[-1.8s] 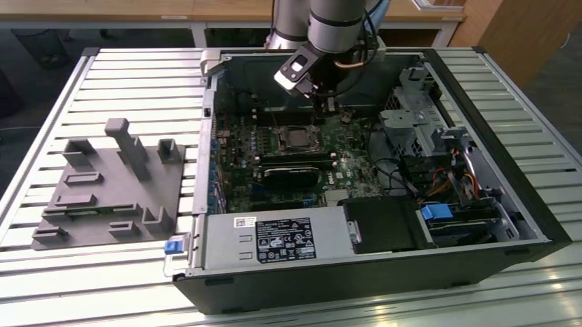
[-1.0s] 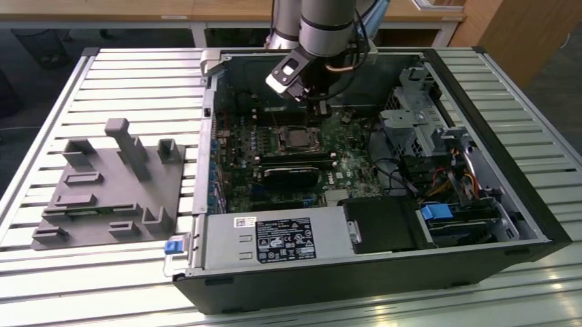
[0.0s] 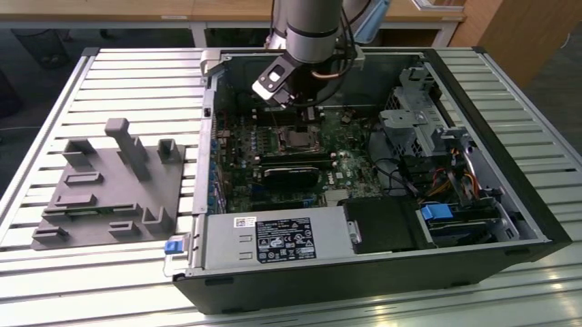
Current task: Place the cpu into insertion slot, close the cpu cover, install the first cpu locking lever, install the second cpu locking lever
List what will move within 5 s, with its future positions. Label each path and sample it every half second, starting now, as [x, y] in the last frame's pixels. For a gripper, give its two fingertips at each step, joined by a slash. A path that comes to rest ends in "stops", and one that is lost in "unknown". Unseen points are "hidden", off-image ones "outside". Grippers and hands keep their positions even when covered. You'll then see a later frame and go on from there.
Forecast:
metal cpu locking lever: [306, 138] [305, 140] [303, 141] [301, 143] [300, 144] [300, 145] stops
gripper: [306, 148]/[306, 148] [299, 150]/[299, 150] [295, 152]/[294, 152] [294, 154]/[294, 154] [294, 156]/[294, 155] [295, 156]/[295, 156] [297, 155]/[297, 155] [298, 154]/[298, 154] [301, 154]/[301, 153] stops

